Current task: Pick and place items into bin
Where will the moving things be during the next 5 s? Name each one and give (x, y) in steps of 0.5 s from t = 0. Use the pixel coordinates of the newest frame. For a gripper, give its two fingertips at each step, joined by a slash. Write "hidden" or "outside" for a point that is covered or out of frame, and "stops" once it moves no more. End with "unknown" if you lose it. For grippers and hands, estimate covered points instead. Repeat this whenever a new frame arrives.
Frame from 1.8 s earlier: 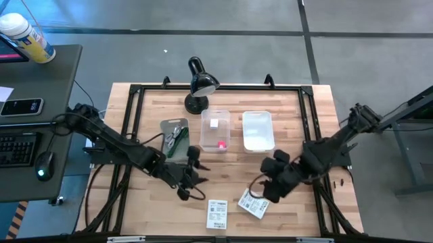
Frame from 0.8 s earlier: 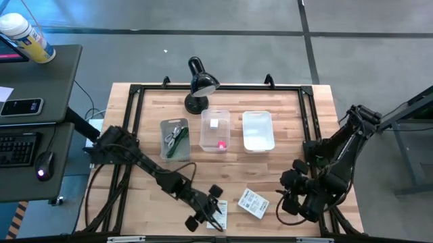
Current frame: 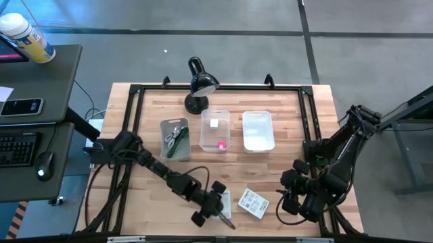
white printed packet: (221, 205) (229, 186) stops
robot's left gripper: (222, 206)/(218, 213) (229, 188)/(226, 194) (231, 190)/(228, 197) (214, 186)/(214, 193) (213, 186)/(213, 191) (212, 186)/(211, 190) (213, 185)/(212, 190) (213, 184)/(212, 189) (216, 182)/(216, 187) stops
robot's right gripper: (278, 189)/(280, 179) (278, 190)/(281, 180) (273, 188)/(276, 179) (267, 192)/(271, 183) (252, 188)/(257, 181) (241, 185)/(247, 180) (239, 186)/(246, 182) (236, 188)/(242, 186) (236, 185)/(242, 183) (235, 183)/(241, 181) (234, 182)/(240, 181)

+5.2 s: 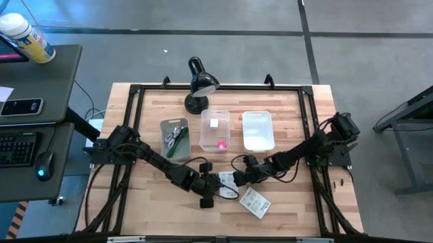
robot's right gripper: (234, 182)/(240, 180) (232, 184)/(237, 183) (232, 184)/(238, 183) (230, 184)/(236, 184) (228, 186)/(234, 185) (228, 187)/(233, 186) (227, 187)/(232, 186) (222, 190)/(225, 188) (228, 191)/(232, 189) stops

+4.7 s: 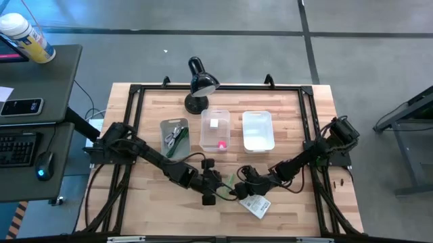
robot's left gripper: (221, 180)/(221, 185) (225, 181)/(225, 186) (227, 182)/(227, 187) (229, 184)/(228, 190) (224, 184)/(224, 189) (214, 184)/(213, 189) (216, 189)/(215, 194) (220, 189)/(219, 194) stops
robot's right gripper: (230, 193)/(233, 192) (228, 190)/(232, 188) (228, 188)/(232, 187) (229, 185)/(233, 184) stops

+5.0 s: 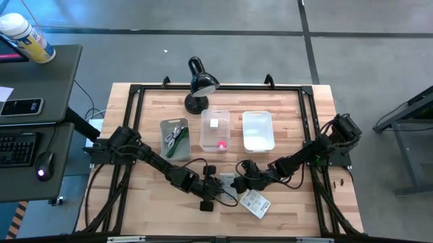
white printed packet: (227, 187) (227, 187) (227, 186) (238, 171) (252, 152) (262, 136) (265, 126) (260, 128) stops
robot's left gripper: (221, 187)/(221, 192) (221, 187)/(221, 192) (217, 185)/(216, 190) (212, 182)/(211, 187) (212, 179)/(211, 185) (213, 182)/(213, 188) (222, 185)/(221, 191) stops
robot's right gripper: (230, 185)/(232, 185) (231, 185)/(232, 185) (230, 186)/(232, 185) (236, 177)/(237, 176) (253, 155)/(254, 154) (268, 135)/(269, 135) (269, 124)/(270, 124) (260, 127)/(262, 126) (254, 130)/(256, 130) (255, 129)/(258, 128) (255, 125)/(261, 122)

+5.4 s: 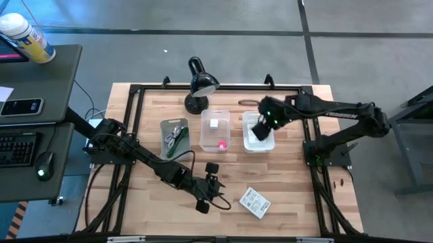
white printed packet: (254, 203) (254, 203) (254, 203) (254, 203) (254, 203) (253, 203) (253, 203) (250, 200) (248, 196) stops
robot's left gripper: (225, 188)/(223, 193) (229, 198)/(226, 204) (238, 215)/(235, 220) (247, 216)/(245, 221) (250, 209)/(248, 214) (248, 208)/(246, 213) (245, 206)/(243, 211) (240, 194)/(238, 198) (238, 193)/(236, 197) (233, 195)/(232, 200) (232, 192)/(231, 197)
robot's right gripper: (257, 130)/(263, 125) (265, 178)/(270, 172) (264, 195)/(268, 191) (265, 197)/(269, 192) (266, 204)/(270, 199) (262, 204)/(267, 199) (258, 208)/(262, 203) (253, 208)/(257, 204) (254, 205)/(258, 201) (253, 205)/(258, 201) (248, 203)/(253, 199)

